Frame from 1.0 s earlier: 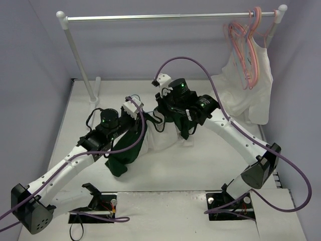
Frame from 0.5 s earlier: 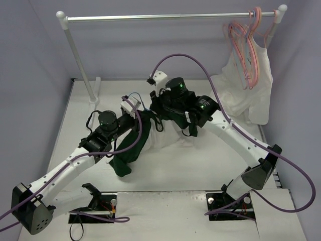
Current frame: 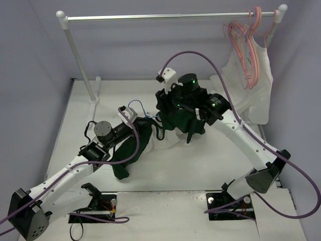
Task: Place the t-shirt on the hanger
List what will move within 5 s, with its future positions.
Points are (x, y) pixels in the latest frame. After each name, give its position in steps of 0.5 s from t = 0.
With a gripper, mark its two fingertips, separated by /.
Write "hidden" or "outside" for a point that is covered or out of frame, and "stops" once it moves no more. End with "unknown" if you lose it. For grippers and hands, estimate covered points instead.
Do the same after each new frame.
green and white t-shirt: (155, 139) (155, 140) (155, 140) (155, 141) (155, 140) (156, 138) (158, 135) (164, 124) (169, 80) (177, 93) (186, 90)
blue hanger: (151, 120) (152, 123) (152, 123) (151, 123) (152, 123) (151, 120) (152, 115) (160, 94) (168, 37) (176, 53) (196, 41)
robot's left gripper: (151, 120)/(151, 121) (151, 123)/(152, 124) (153, 123)/(153, 123) (152, 121)/(153, 122) (153, 123)/(154, 124) (152, 123)/(153, 124) (144, 114)/(147, 118) (124, 102)/(134, 109) (94, 92)/(109, 93) (96, 100)/(110, 102) (100, 113)/(113, 114)
robot's right gripper: (157, 106)/(162, 101) (176, 115)/(181, 105) (170, 124)/(172, 114) (169, 125)/(169, 125) (176, 125)/(176, 124) (176, 126)/(176, 126) (179, 116)/(180, 115) (187, 106)/(187, 105) (196, 44)/(197, 43) (191, 80)/(192, 80) (208, 67)/(209, 66)

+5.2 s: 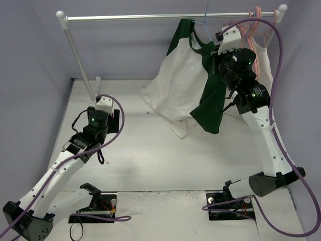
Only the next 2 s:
green and white t-shirt: (189, 84) (190, 91) stops
blue hanger: (204, 30) (203, 40) (200, 42) stops
robot's left gripper: (102, 118)/(115, 120) (102, 123)/(115, 124) (99, 125)/(115, 126) (86, 133)/(103, 133) (89, 147)/(105, 147)
robot's right gripper: (215, 54)/(216, 54) (210, 62)/(211, 62) (210, 70)/(233, 67) (233, 123)/(257, 121) (232, 134)/(254, 134)

